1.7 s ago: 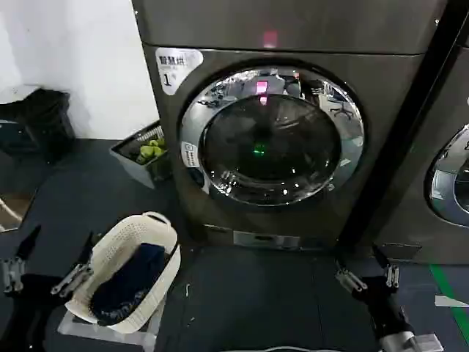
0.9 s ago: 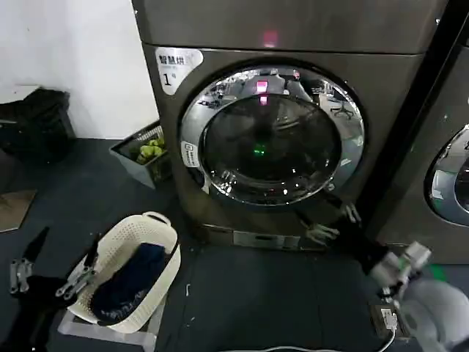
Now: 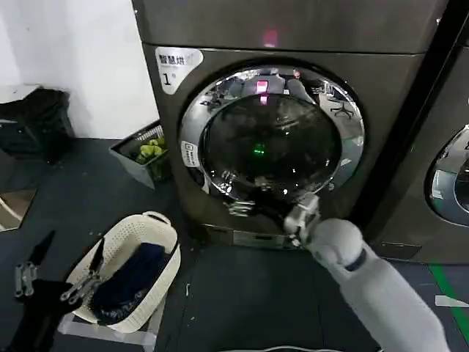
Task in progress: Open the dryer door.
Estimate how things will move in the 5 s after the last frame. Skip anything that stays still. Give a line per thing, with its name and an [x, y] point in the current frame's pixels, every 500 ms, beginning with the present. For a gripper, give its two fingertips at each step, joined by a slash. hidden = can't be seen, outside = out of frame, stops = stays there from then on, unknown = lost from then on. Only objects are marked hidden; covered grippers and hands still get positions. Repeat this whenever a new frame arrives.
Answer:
round glass dryer door with chrome rim: [272, 136] [272, 136] [272, 136] [272, 136] [272, 136] [272, 136] [272, 136] [271, 137] [267, 143] [265, 156] [269, 170]
left gripper: [54, 230]/[103, 238] [54, 231]/[103, 239] [53, 232]/[102, 240] [54, 234]/[102, 242] [55, 235]/[103, 242] [59, 235]/[107, 243] [64, 235]/[112, 244] [71, 236]/[116, 246] [69, 234]/[112, 244] [44, 222]/[85, 231] [36, 203]/[75, 212]
right gripper: [210, 196]/[239, 180] [199, 188]/[226, 172] [188, 180]/[213, 164] [184, 169]/[208, 158] [179, 169]/[203, 153] [177, 171]/[201, 153] [176, 173]/[201, 153] [176, 178]/[200, 156] [177, 197]/[198, 170] [191, 229]/[200, 193] [215, 261]/[211, 220]

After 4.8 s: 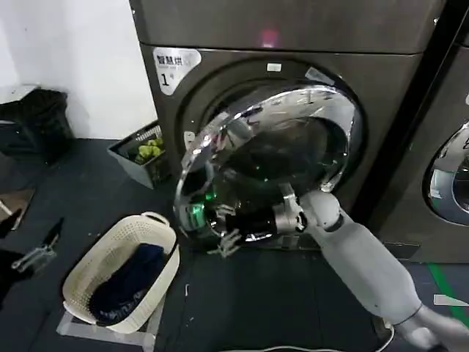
round glass dryer door with chrome rim: [265, 166] [274, 177] [283, 188] [287, 194] [290, 197] [299, 203] [330, 217] [361, 230] [407, 236] [425, 235] [443, 230]
left gripper: [20, 210]/[63, 218] [60, 193]/[94, 204] [100, 176]/[124, 191] [141, 179]/[163, 198] [183, 187]/[203, 210] [226, 194]/[244, 221] [273, 197]/[287, 232] [320, 201]/[329, 243] [349, 195]/[359, 227] [359, 186]/[369, 220] [354, 162]/[372, 196]
right gripper: [206, 252]/[204, 211] [228, 274]/[220, 234] [250, 296]/[236, 257] [303, 287]/[290, 251] [365, 271]/[354, 237] [414, 258]/[405, 227] outside outside outside outside outside

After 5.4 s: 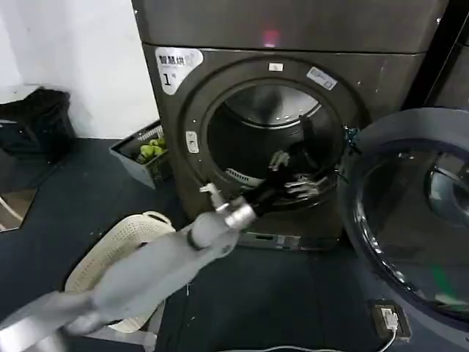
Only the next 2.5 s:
left gripper: [309, 140]/[339, 166] [238, 180]/[256, 210] [165, 204]/[178, 237] [111, 232]/[111, 271] [98, 244]/[95, 281] [93, 252]/[90, 284]

